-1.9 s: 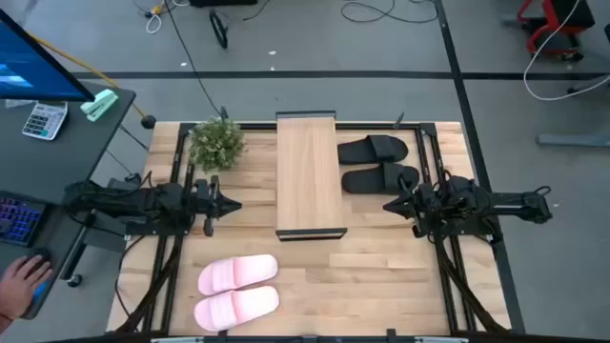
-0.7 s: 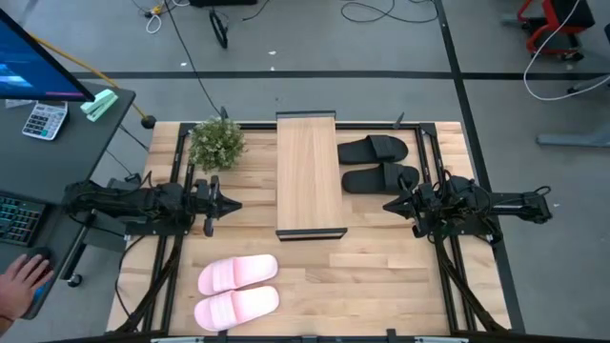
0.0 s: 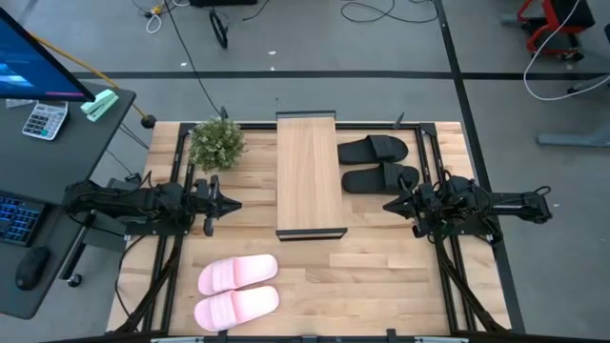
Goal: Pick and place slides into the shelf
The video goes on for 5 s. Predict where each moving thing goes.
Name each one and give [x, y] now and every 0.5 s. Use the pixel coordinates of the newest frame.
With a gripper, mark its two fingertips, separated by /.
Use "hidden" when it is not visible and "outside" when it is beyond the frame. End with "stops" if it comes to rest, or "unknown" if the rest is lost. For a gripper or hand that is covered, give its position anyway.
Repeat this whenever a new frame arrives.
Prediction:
robot's left gripper: [242, 204]/[241, 206] [242, 204]/[241, 206] [242, 205]/[241, 206] [242, 205]/[241, 206] [242, 204]/[241, 207] [242, 205]/[241, 206] [242, 204]/[241, 206] [242, 204]/[241, 206] [242, 205]/[241, 206] [240, 198]/[240, 200] [218, 170]/[219, 172]
robot's right gripper: [385, 209]/[384, 207] [385, 209]/[384, 207] [385, 209]/[384, 207] [385, 209]/[384, 207] [385, 209]/[384, 207] [385, 209]/[384, 207] [385, 209]/[384, 207] [385, 209]/[384, 207] [385, 209]/[384, 207] [394, 187]/[393, 185] [402, 172]/[402, 171]

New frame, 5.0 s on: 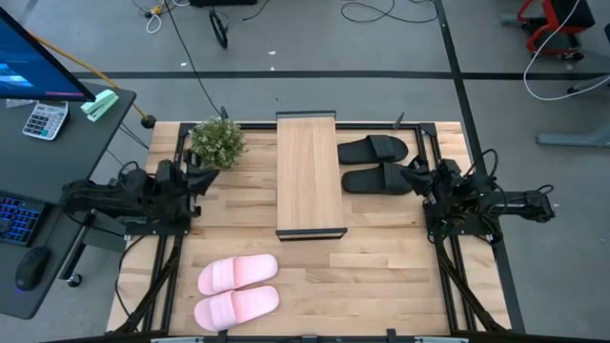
robot's left gripper: [218, 170]/[219, 172] [226, 137]/[226, 138] [240, 116]/[241, 117] [248, 119]/[249, 119] [248, 119]/[249, 119] [248, 121]/[249, 122] [245, 136]/[247, 139] [246, 138]/[249, 143] stops
robot's right gripper: [402, 172]/[402, 171] [440, 134]/[440, 133] [429, 118]/[430, 117] [407, 106]/[408, 104] [401, 110]/[402, 109] [400, 119]/[401, 118] [403, 141]/[404, 140] [404, 155]/[405, 155] [409, 180]/[410, 179] [407, 187]/[411, 186] [399, 185]/[415, 185]

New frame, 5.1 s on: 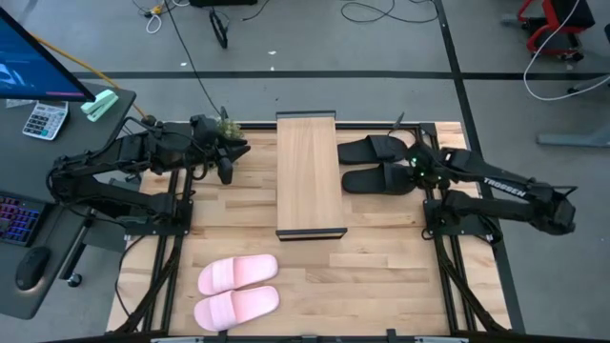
robot's left gripper: [247, 142]/[250, 147] [248, 142]/[250, 147] [245, 156]/[248, 160] [233, 215]/[236, 217] [220, 239]/[224, 242] [212, 256]/[216, 257] [206, 271]/[215, 273] [209, 282]/[223, 284] [214, 284]/[226, 285] [209, 280]/[221, 282] [218, 282]/[229, 283]
robot's right gripper: [397, 183]/[413, 184] [396, 173]/[412, 174] [395, 174]/[410, 174] [394, 174]/[409, 173] [394, 174]/[408, 172] [388, 174]/[398, 173] [388, 174]/[397, 172] [388, 174]/[397, 173] [387, 176]/[395, 176] [385, 181]/[394, 180] [384, 187]/[392, 186]

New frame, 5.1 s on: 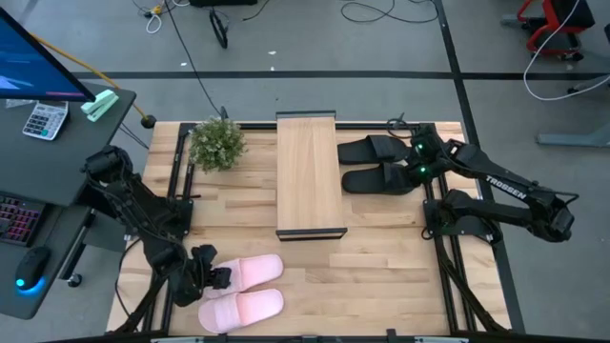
pink slide sandal: [243, 274] [245, 273] [253, 269] [255, 267] [250, 257] [253, 234] [266, 196] [277, 170] [288, 144] [288, 132] [286, 133]
robot's left gripper: [220, 284]/[230, 285] [226, 279]/[234, 280] [235, 271]/[237, 271] [237, 271]/[238, 271] [228, 261]/[228, 261] [228, 231]/[228, 231] [247, 194]/[247, 194] [255, 162]/[255, 162] [272, 144]/[272, 143] [270, 132]/[270, 132] [268, 131]/[268, 131]
robot's right gripper: [383, 188]/[392, 187] [383, 188]/[391, 187] [380, 184]/[388, 184] [379, 182]/[387, 182] [378, 181]/[387, 180] [379, 179]/[387, 178] [376, 176]/[383, 175] [374, 176]/[380, 174] [376, 172]/[377, 170] [378, 166]/[377, 165] [377, 161]/[377, 160]

